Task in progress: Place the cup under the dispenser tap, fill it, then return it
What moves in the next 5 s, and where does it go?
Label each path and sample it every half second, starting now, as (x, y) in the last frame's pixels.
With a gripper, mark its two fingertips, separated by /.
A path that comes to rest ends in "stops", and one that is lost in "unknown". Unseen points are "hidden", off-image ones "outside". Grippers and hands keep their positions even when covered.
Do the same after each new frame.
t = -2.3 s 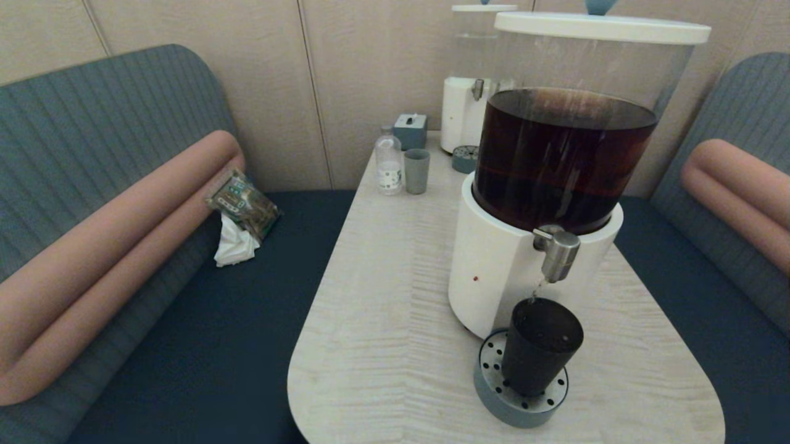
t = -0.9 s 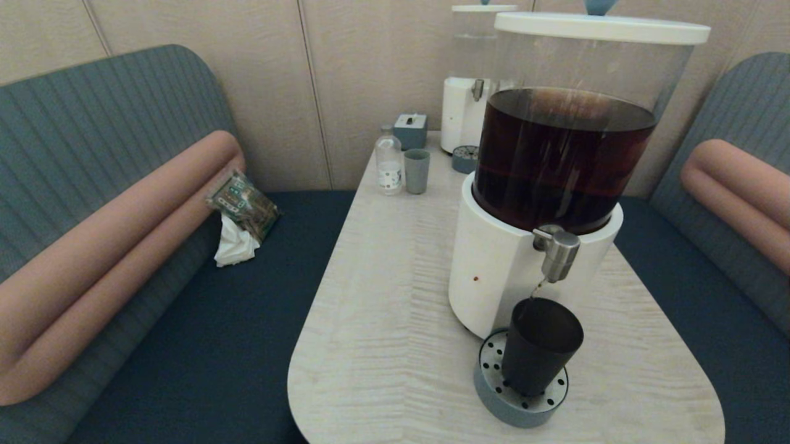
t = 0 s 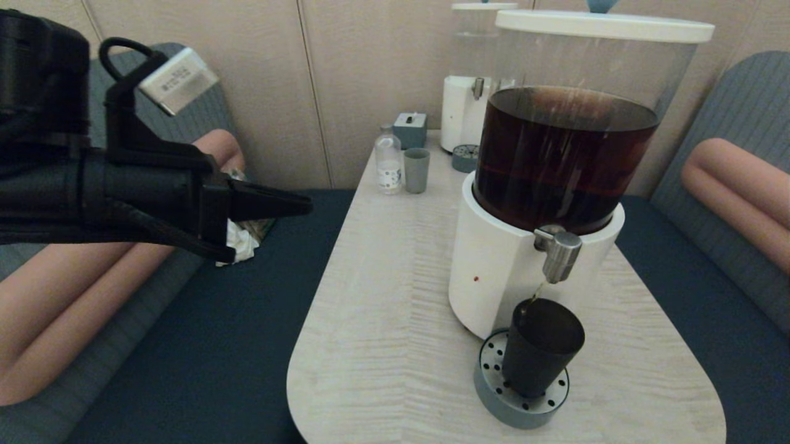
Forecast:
robot's left gripper: (310, 198)/(311, 199) (404, 226)/(404, 227) (453, 224)/(454, 225) (502, 242)/(503, 243) (520, 239)/(521, 241) (527, 232)/(528, 233) (531, 231)/(532, 233) (537, 226)/(538, 227) (536, 231)/(537, 233) (543, 233)/(544, 234) (555, 235)/(556, 236)

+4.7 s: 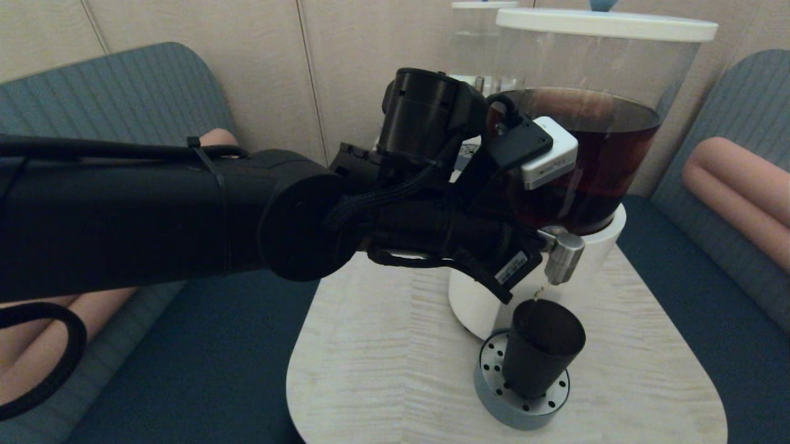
robot's left gripper: (546, 235)/(547, 236) (557, 235)/(558, 236) (559, 234)/(560, 235) (568, 227)/(569, 228) (578, 226)/(579, 228) (577, 232)/(578, 233) (559, 253)/(560, 255) (539, 257)/(541, 258) (544, 247)/(545, 249) (548, 245)/(549, 247) (555, 238)/(556, 240)

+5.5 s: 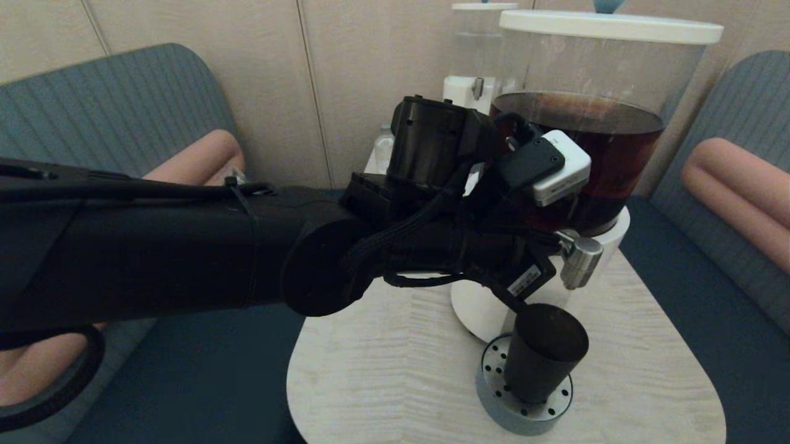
robot's left gripper: (556, 236)/(557, 238) (561, 225)/(562, 226) (565, 222)/(566, 223) (570, 222)/(571, 224) (570, 226)/(571, 228) (567, 230)/(567, 231) (548, 240)/(549, 241) (538, 229)/(539, 230) (538, 231)/(539, 233) (544, 231)/(545, 233) (550, 235)/(551, 237)

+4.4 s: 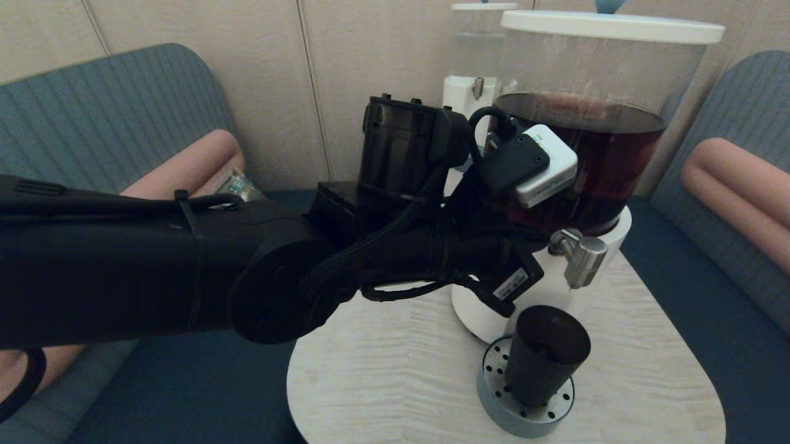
robot's left gripper: (543, 231)/(544, 232) (548, 237)/(549, 239) (557, 235)/(558, 237) (568, 232)/(569, 233) (574, 232)/(575, 233) (567, 233)/(568, 235) (483, 238)/(485, 240) (356, 256)/(358, 257) (322, 355)/(322, 357) (367, 352)/(367, 354) (403, 345)/(405, 351)

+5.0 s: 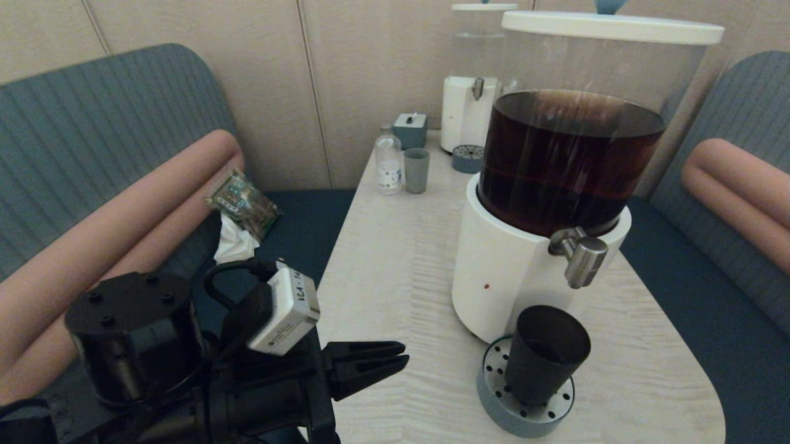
robot's left gripper: (403, 345)/(405, 351) (427, 324)/(453, 379) (482, 319)/(523, 395) (493, 324)/(539, 403) (497, 322)/(544, 399) (504, 316)/(551, 390) (511, 308)/(558, 378) (513, 304)/(563, 370) (523, 303)/(573, 368) (525, 308)/(575, 373) (527, 309)/(578, 373)

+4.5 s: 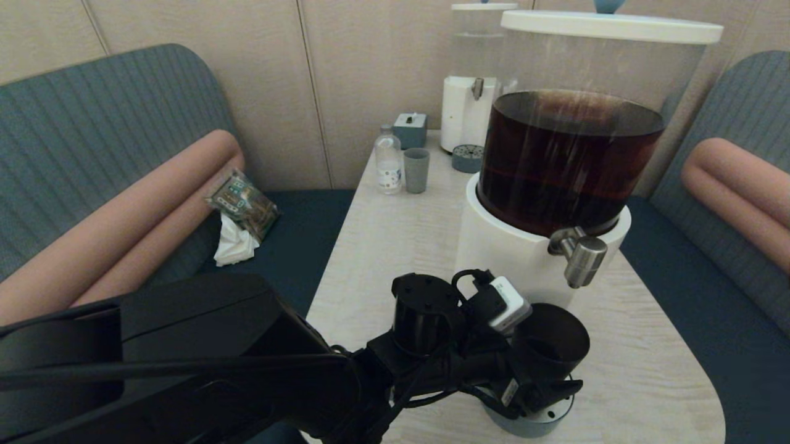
black cup: (546, 353) (544, 350) (542, 347) (542, 346) (540, 346) (521, 344) (488, 327) (451, 304) (405, 277) (376, 255) (360, 239)
robot's left gripper: (525, 308)/(575, 372) (527, 309)/(578, 373) (528, 307)/(580, 369) (537, 317)/(568, 355) (536, 317)/(566, 352) (515, 318)/(545, 354) (490, 303)/(522, 339) (451, 278)/(485, 305) (406, 253)/(439, 273) (376, 233)/(408, 249) (361, 220)/(393, 234)

